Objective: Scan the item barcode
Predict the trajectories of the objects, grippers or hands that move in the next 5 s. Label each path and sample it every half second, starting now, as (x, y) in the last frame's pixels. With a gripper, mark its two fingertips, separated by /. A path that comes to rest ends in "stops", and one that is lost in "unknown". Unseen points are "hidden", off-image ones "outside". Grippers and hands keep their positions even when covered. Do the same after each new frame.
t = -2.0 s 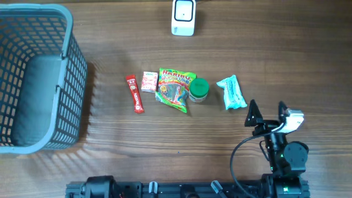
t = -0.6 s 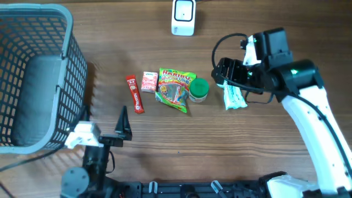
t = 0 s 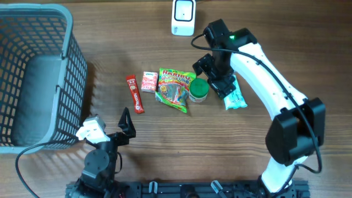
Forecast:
green-lidded jar: (199, 90) (200, 91) (205, 89) (212, 86) (212, 87) (210, 88) (208, 90) hidden hidden hidden hidden
robot's right gripper: (199, 76)/(216, 96) (190, 84)/(203, 100) (211, 90)/(230, 90) (201, 84)/(226, 74) (201, 78)/(225, 89) (200, 83)/(220, 92) (204, 94)/(220, 100) (192, 87)/(209, 91) (210, 82)/(230, 85) (185, 11)/(203, 12) outside

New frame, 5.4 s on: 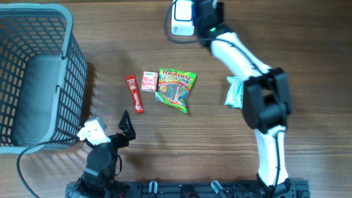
teal wipes packet: (237, 92) (237, 92) (237, 92) (237, 92) (237, 92) (217, 90) (183, 85) (162, 72) (167, 64) (172, 55) hidden
robot's right gripper: (202, 5)/(219, 4) (345, 58)/outside outside (206, 48)/(233, 60) (223, 88)/(242, 88) (237, 95)/(247, 95) (190, 94)/(191, 94) (164, 74)/(164, 74) (164, 73)/(164, 74) (168, 76)/(168, 76) (176, 4)/(177, 3)

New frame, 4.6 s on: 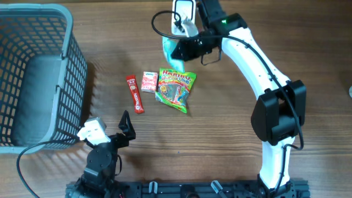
teal wipes packet: (173, 53) hidden (183, 8) (302, 69) (306, 76) (308, 79) stops
green Haribo candy bag: (175, 89) (175, 89) (175, 89) (175, 89) (175, 89) (175, 89) (175, 89) (174, 89) (173, 86) (185, 71) (186, 65)
robot's right gripper: (173, 55)/(174, 55) outside (184, 19)/(185, 18) (301, 64)/(302, 64) (282, 57)/(303, 73) (197, 81)/(220, 84) (166, 81)/(191, 84) (162, 89)/(185, 96) (176, 101)/(177, 101) (187, 82)/(187, 82) (195, 73)/(195, 72)

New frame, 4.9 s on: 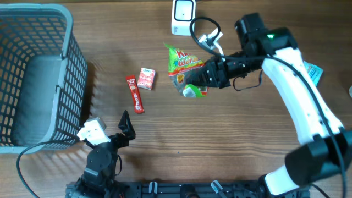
green Haribo candy bag: (186, 71) (188, 41) (190, 10) (197, 10) (286, 21) (323, 67) (330, 78) stops
small pink tissue pack: (146, 79) (146, 79) (146, 79) (146, 79) (146, 79) (146, 79) (146, 79) (146, 79) (146, 79) (145, 81) (180, 76)
robot's right gripper: (188, 81)/(189, 81) (223, 37)/(224, 37) (181, 10)/(183, 9) (198, 1)/(199, 0) (262, 28)/(263, 28) (322, 67)/(334, 80) (211, 44)/(236, 52) (156, 75)/(175, 61) (139, 73)/(150, 59) (147, 77)/(150, 75) (200, 76)/(202, 76)

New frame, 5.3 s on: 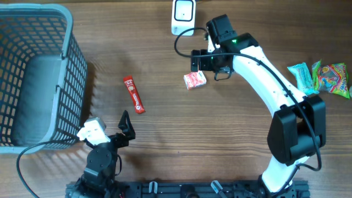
small pink tissue pack: (195, 80) (195, 80) (195, 80) (194, 81) (196, 93) (201, 84) (200, 68) hidden (178, 2) hidden (303, 51)
robot's right gripper: (191, 66)/(216, 66) (177, 70)/(201, 64) (185, 78)/(204, 72) (192, 74)/(205, 73) (200, 89)/(200, 89) (209, 84)/(210, 85) (207, 64)/(208, 65) outside outside outside (297, 40)/(323, 47)

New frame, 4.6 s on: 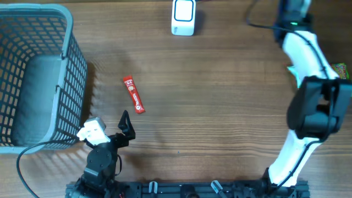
red Nescafe stick sachet: (134, 95) (134, 95) (134, 95) (134, 95) (141, 91) (158, 82) (181, 73) (200, 81) (202, 84) (200, 90) (200, 90)
robot's right gripper: (301, 22)/(302, 22) (294, 26)/(323, 35) (166, 63)/(190, 62) (140, 93)/(153, 85) (120, 92)/(120, 92) (131, 95)/(131, 95) (177, 76)/(177, 76) (185, 70)/(210, 68) (202, 81)/(203, 81) (188, 82)/(212, 80) (196, 87)/(214, 92)

